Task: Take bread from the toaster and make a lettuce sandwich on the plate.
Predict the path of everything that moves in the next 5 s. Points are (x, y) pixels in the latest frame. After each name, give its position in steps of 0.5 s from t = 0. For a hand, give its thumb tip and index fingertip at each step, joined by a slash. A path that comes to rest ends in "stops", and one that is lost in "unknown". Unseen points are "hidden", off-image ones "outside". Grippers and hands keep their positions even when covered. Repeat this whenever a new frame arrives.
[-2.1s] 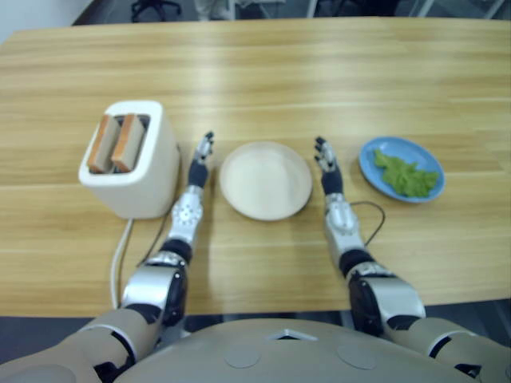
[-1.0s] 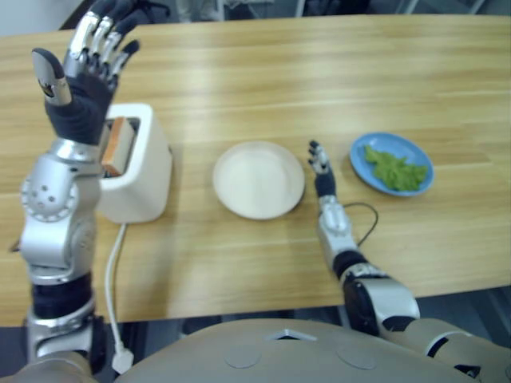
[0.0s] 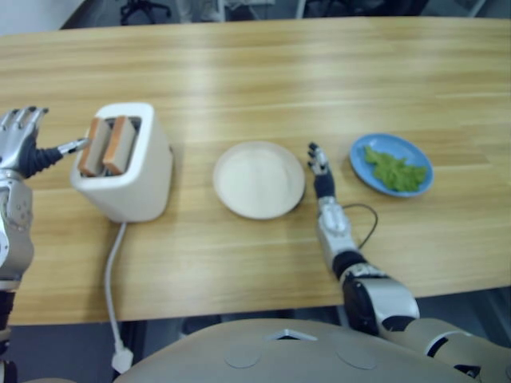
bread slice: (98, 150) (102, 148) (103, 149) (102, 149) (58, 104) (109, 89) (186, 121) (264, 171) (265, 183) (267, 188) (269, 188)
green lettuce leaf: (395, 171) (396, 172) (396, 172) (396, 172) (395, 172) (395, 172) (395, 172) (397, 172) (400, 173) (402, 174) (407, 176)
blue plate: (392, 164) (393, 165) (392, 165) (392, 165) (392, 165) (392, 165) (393, 166) (394, 166) (396, 167) (399, 168) (403, 170)
left robot hand: (88, 141)/(48, 110) (104, 155)/(72, 122) (105, 158)/(81, 124) (104, 158)/(85, 124) (39, 88)/(20, 74) (80, 75)/(66, 67) (166, 105)/(158, 99) (259, 149)/(257, 141) (257, 153)/(251, 128) (252, 158)/(245, 120) (254, 170)/(247, 141)
right robot hand: (318, 160)/(311, 144) (319, 162)/(313, 147) (316, 165)/(314, 149) (313, 169)/(316, 150) (312, 169)/(315, 150) (312, 169)/(315, 150) (313, 169)/(316, 150) (313, 170)/(318, 150) (314, 170)/(321, 150) (320, 164)/(327, 137) (354, 147)/(365, 99)

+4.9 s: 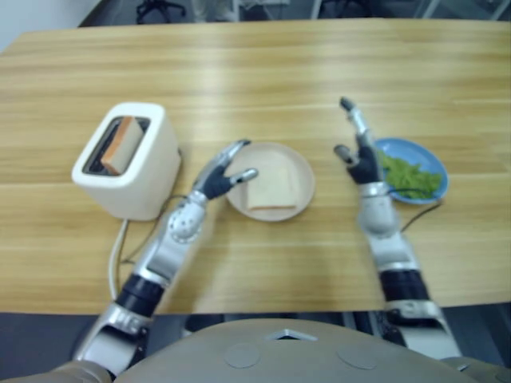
bread slice: (271, 188) (266, 188) (266, 188) (266, 188) (265, 188) (265, 188) (266, 187) (264, 187) (258, 189) (255, 192) (253, 193)
green lettuce leaf: (409, 177) (402, 173) (400, 170) (410, 168) (409, 168) (406, 140) (333, 136) (275, 165) (267, 176) (260, 179) (255, 188)
beige plate: (269, 181) (264, 181) (264, 181) (264, 181) (263, 181) (263, 181) (264, 181) (263, 181) (259, 183) (257, 186) (255, 187)
left robot hand: (257, 172)/(249, 142) (246, 165)/(243, 138) (247, 165)/(243, 137) (252, 172)/(248, 144) (251, 174)/(247, 145) (250, 175)/(246, 146) (244, 168)/(240, 140) (238, 161)/(234, 134) (240, 162)/(235, 135) (242, 166)/(237, 138) (243, 167)/(237, 141)
right robot hand: (337, 149)/(343, 100) (402, 142)/(426, 98) (396, 179)/(413, 147) (410, 183)/(408, 157) (414, 172)/(411, 163) (408, 144)/(405, 134) (340, 143)/(335, 130) (283, 171)/(277, 161) (274, 184)/(268, 174) (268, 184)/(262, 174) (268, 197)/(258, 177)

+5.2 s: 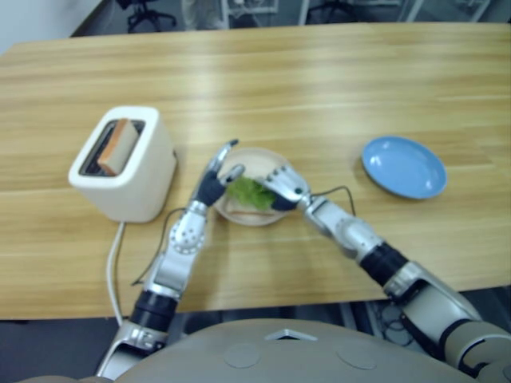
bread slice: (121, 150) (121, 150) (120, 151) (121, 150) (120, 151) (119, 152) (121, 149) (121, 147) (114, 117) (162, 104) (249, 157)
left robot hand: (243, 168)/(237, 141) (242, 168)/(236, 142) (211, 132)/(203, 81) (167, 140)/(146, 96) (141, 151)/(112, 115) (138, 157)/(107, 128) (132, 149)/(100, 113) (129, 160)/(105, 134) (110, 123)/(89, 104) (150, 105)/(127, 85) (235, 150)/(225, 132)
right robot hand: (270, 206)/(257, 180) (287, 200)/(287, 158) (324, 155)/(334, 118) (340, 160)/(337, 135) (349, 163)/(339, 145) (351, 164)/(341, 146) (352, 165)/(342, 147) (354, 166)/(343, 149) (354, 167)/(343, 150) (350, 167)/(340, 151) (347, 167)/(337, 151)

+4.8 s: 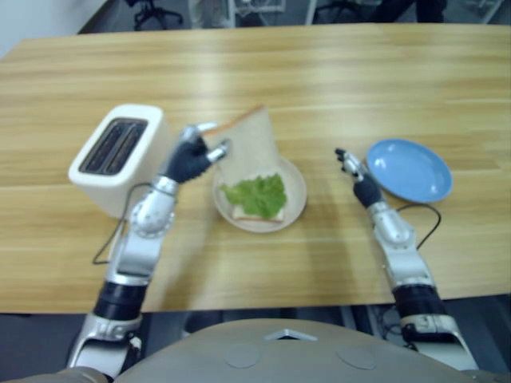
bread slice: (259, 199) (260, 200) (260, 200) (260, 200) (259, 200) (255, 198) (250, 202) (247, 204) (247, 204) (248, 204) (251, 200)
bread slice: (244, 148) (256, 170) (266, 188) (262, 188) (260, 190) (256, 189) (250, 193) (246, 195) (249, 192) (251, 192) (254, 189)
green lettuce leaf: (257, 195) (257, 196) (257, 196) (257, 197) (256, 198) (253, 197) (248, 200) (244, 202) (244, 201) (246, 202) (248, 198)
beige plate: (259, 192) (260, 192) (261, 192) (260, 192) (258, 192) (255, 191) (249, 195) (246, 196) (247, 195) (248, 195) (251, 192)
left robot hand: (228, 143)/(216, 125) (245, 160)/(237, 142) (257, 173)/(251, 156) (250, 175)/(244, 160) (247, 177)/(241, 164) (244, 177)/(238, 165) (242, 179)/(236, 166) (230, 126)/(220, 75) (220, 129)/(212, 82) (203, 169)/(212, 149) (191, 245)/(202, 240)
right robot hand: (347, 167)/(336, 151) (347, 168)/(337, 152) (345, 170)/(337, 152) (332, 175)/(329, 150) (289, 218)/(283, 176) (270, 234)/(261, 191) (263, 244)/(251, 199) (259, 248)/(247, 202) (275, 216)/(270, 170) (326, 178)/(327, 157) (312, 247)/(301, 238)

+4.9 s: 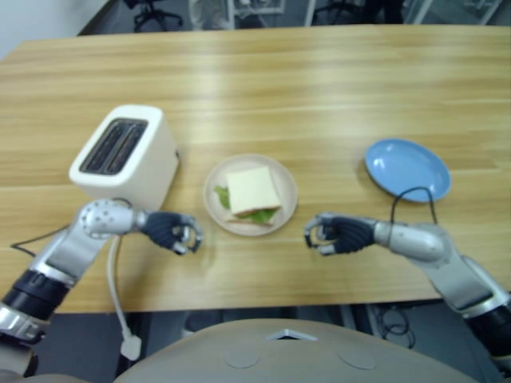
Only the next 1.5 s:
bread slice: (250, 203) (254, 189) (254, 169) (255, 149)
bread slice: (253, 191) (256, 179) (256, 159) (255, 139)
green lettuce leaf: (248, 200) (252, 188) (252, 168) (253, 148)
beige plate: (251, 195) (255, 181) (255, 162) (255, 143)
left robot hand: (186, 251)/(197, 246) (209, 221)/(219, 215) (212, 184)/(221, 174) (214, 147)/(223, 132)
right robot hand: (319, 251)/(307, 241) (283, 235)/(275, 227) (289, 204)/(283, 184) (295, 174)/(291, 140)

